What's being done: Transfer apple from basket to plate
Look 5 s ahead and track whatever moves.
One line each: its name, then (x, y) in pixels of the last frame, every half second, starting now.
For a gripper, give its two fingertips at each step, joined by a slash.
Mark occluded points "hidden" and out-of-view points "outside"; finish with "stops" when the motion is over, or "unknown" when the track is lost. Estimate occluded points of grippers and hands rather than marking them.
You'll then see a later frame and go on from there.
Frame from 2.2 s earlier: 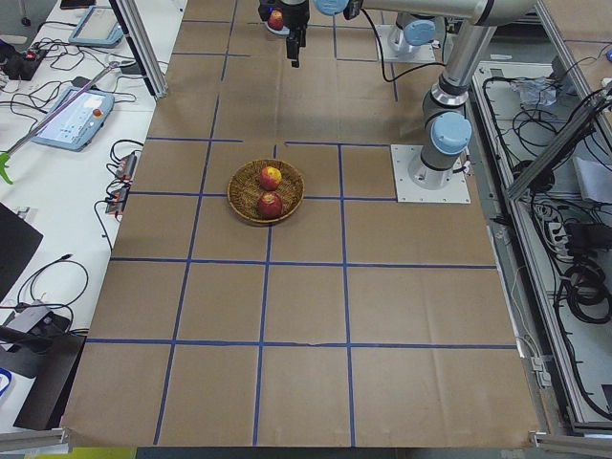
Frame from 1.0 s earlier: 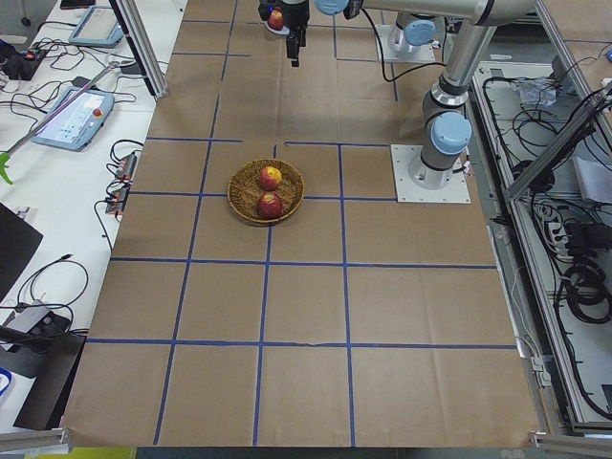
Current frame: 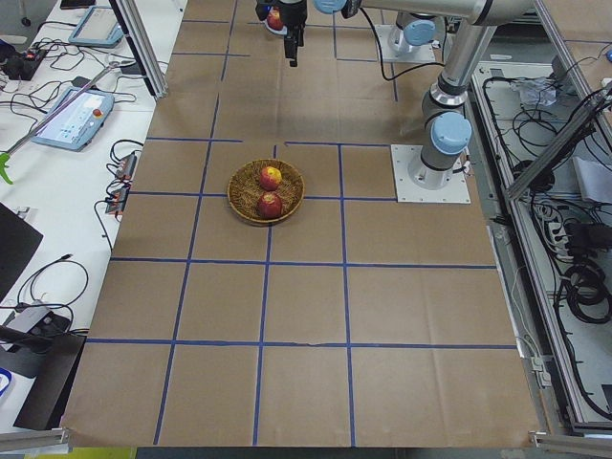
red-yellow apple: (271, 178) (271, 178) (271, 178) (271, 178) (271, 178) (271, 178) (271, 178) (271, 178) (271, 178) (269, 178) (265, 149)
robot's left gripper: (294, 67)/(300, 48) (294, 90)/(298, 70) (271, 129)/(281, 108) (258, 165)/(272, 144) (262, 179)/(276, 160) (267, 184)/(280, 164) (266, 187)/(279, 168) (266, 189)/(279, 170) (266, 189)/(278, 171) (267, 187)/(275, 175) (260, 171)/(267, 160)

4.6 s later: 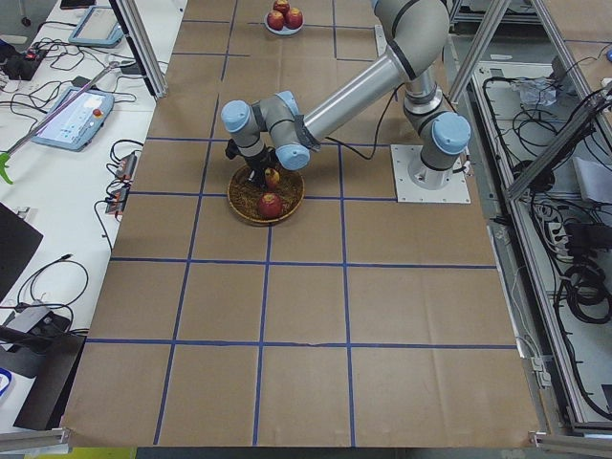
red-yellow apple: (269, 178) (265, 144) (265, 110) (273, 85) (278, 87) stops
robot's left gripper: (267, 187)/(275, 175) (259, 164)/(266, 154) (264, 115)/(268, 105) (273, 92)/(275, 83) (277, 95)/(280, 87) (280, 98)/(282, 90) (281, 98)/(284, 89) (278, 89)/(283, 75) (287, 66)/(290, 51) (292, 50)/(296, 31) (291, 61)/(295, 41)

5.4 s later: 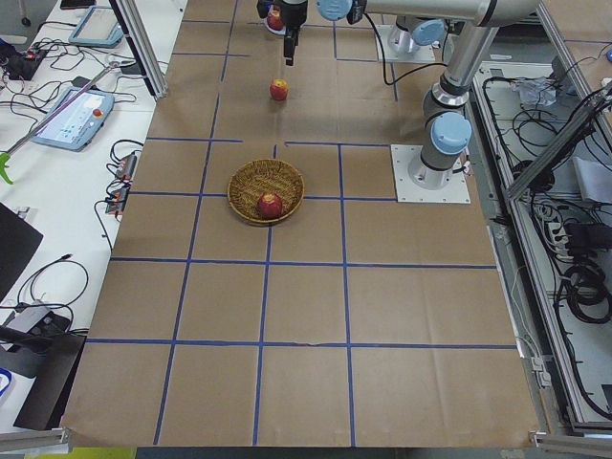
red-yellow apple: (278, 90) (278, 90) (278, 89) (277, 87) (277, 84) (277, 52) (277, 23) hidden hidden hidden hidden
robot's right gripper: (284, 17)/(285, 4) (276, 52)/(278, 38) (272, 82)/(275, 68) (274, 96)/(277, 82) (276, 96)/(278, 87) (273, 68)/(275, 60) (278, 9)/(278, 1) outside (278, 0)/outside (278, 7)/(277, 1) (279, 7)/(279, 1)

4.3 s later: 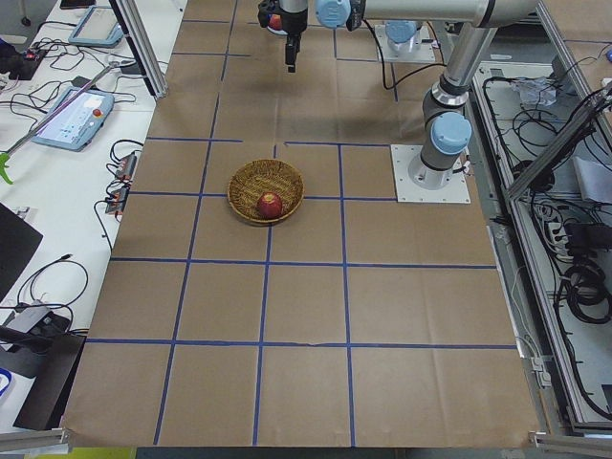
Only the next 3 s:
robot's right gripper: (277, 6)/outside (278, 7)/(278, 1) (280, 8)/outside outside outside outside outside

